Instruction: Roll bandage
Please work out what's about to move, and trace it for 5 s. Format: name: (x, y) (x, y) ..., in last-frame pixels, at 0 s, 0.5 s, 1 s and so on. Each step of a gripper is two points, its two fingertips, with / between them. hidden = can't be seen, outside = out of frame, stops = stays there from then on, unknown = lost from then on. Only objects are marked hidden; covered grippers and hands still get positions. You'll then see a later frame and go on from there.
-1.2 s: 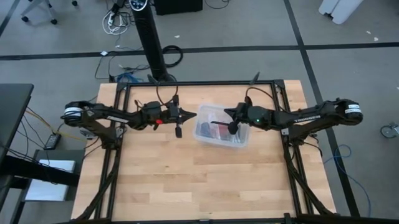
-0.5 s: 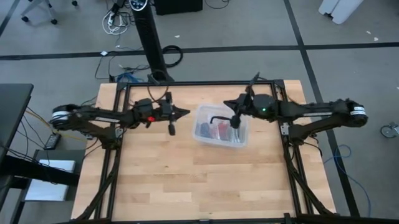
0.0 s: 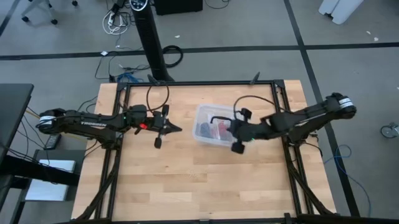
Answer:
clear plastic box with black handle: (221, 126) (218, 122) (217, 118) (214, 107) (211, 100) stops
robot's left gripper: (182, 130)/(182, 130) (182, 130)/(182, 130) (180, 130)/(180, 130) (179, 130)/(179, 130) (169, 131)/(169, 131) (163, 132)/(163, 132) (161, 126)/(161, 126) (158, 126)/(158, 126) (156, 122)/(156, 122) (150, 110)/(150, 110) (156, 118)/(156, 118)
robot's right gripper: (227, 131)/(227, 131) (221, 119)/(221, 119) (226, 146)/(226, 146) (221, 122)/(221, 122) (215, 128)/(215, 128) (234, 128)/(234, 128) (239, 130)/(239, 130) (246, 124)/(246, 124) (247, 120)/(247, 120) (249, 118)/(249, 118) (248, 116)/(248, 116)

